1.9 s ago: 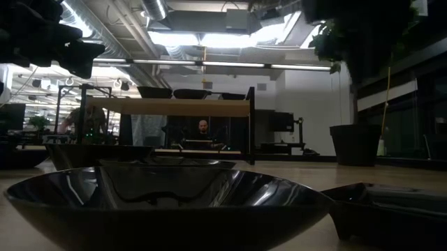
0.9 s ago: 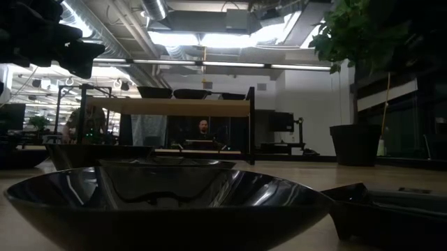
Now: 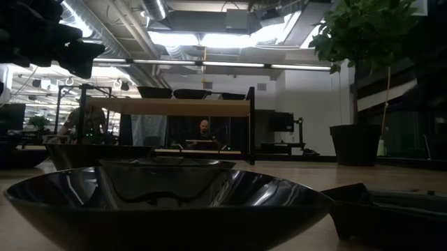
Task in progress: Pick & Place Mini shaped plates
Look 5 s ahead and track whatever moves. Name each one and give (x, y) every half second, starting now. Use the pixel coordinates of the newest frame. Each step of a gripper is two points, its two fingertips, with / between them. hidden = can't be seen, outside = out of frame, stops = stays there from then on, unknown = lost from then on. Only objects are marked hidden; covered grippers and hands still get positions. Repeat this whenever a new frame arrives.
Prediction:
small black rectangular plate: hidden hidden hidden hidden hidden hidden (429, 142) (370, 101) (290, 50) (250, 39) (227, 40)
robot's right gripper: outside outside outside outside outside outside (436, 154)/(436, 154) (334, 98)/(334, 98) (275, 53)/(275, 53) (244, 34)/(244, 34) (232, 43)/(232, 43)

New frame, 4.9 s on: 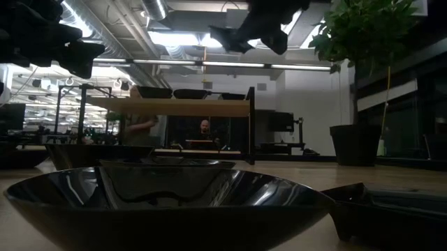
small black rectangular plate: (227, 38) (227, 52) (228, 66) (230, 77) (230, 89) (230, 85) (230, 85) (230, 91) stops
robot's right gripper: (233, 42)/(233, 42) (229, 49)/(230, 49) (233, 64)/(233, 64) (240, 77)/(240, 77) (237, 88)/(238, 88) (236, 84)/(236, 84) (237, 82)/(237, 82) (236, 82)/(240, 85) (235, 81)/(239, 84) (237, 86)/(242, 90) (235, 91)/(238, 93)

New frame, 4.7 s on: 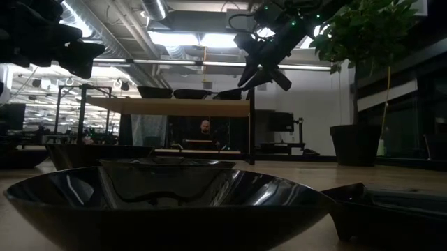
robot's right gripper: (238, 87)/(242, 90) (236, 90)/(238, 92) (234, 85)/(234, 85) (235, 85)/(235, 85) (233, 88)/(233, 88) (229, 85)/(233, 89) (227, 81)/(232, 88) (227, 70)/(232, 77) (217, 57)/(221, 65) (220, 38)/(221, 50) (238, 28)/(237, 43)

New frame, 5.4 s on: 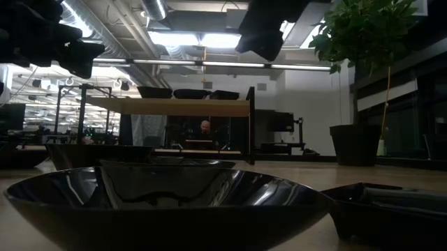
black oval plate: (168, 172) (168, 172) (168, 172) (169, 172) (170, 172) (172, 168) (185, 147) (191, 89) (193, 40) (201, 20) (207, 14)
robot's right gripper: (236, 37)/(232, 51) (221, 80)/(219, 93) (207, 126)/(210, 139) (193, 156)/(198, 167) (189, 167)/(195, 175) (191, 170)/(192, 171) (200, 147)/(200, 148) (205, 96)/(205, 96) (205, 56)/(205, 56) (208, 30)/(208, 31) (206, 24)/(206, 25)

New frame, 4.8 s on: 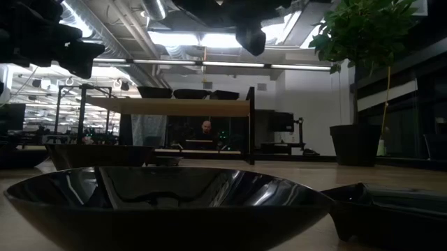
black oval plate: (207, 8) (207, 21) (207, 34) (207, 47) (202, 62) (196, 77) (193, 85) (192, 89) (192, 92) stops
robot's right gripper: (208, 23)/(208, 24) (206, 34)/(206, 35) (208, 46)/(208, 46) (213, 55)/(213, 55) (205, 67)/(205, 68) (207, 82)/(208, 83) (207, 82)/(208, 83) (205, 80)/(210, 84) (201, 76)/(209, 85) (195, 69)/(203, 79) (195, 68)/(201, 78)

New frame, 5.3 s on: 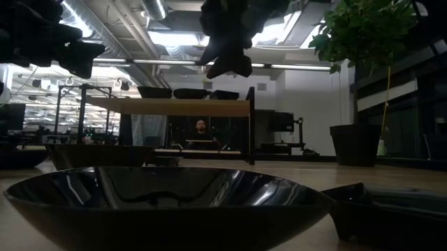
robot's right gripper: (201, 63)/(205, 76) (220, 48)/(219, 67) (282, 57)/(266, 80) (300, 60)/(272, 83) (332, 67)/(279, 87) (412, 81)/(328, 116) (375, 114)/(300, 142) (329, 120)/(270, 144) (334, 199)/(268, 207) (320, 219)/(285, 218) (325, 216)/(322, 216)

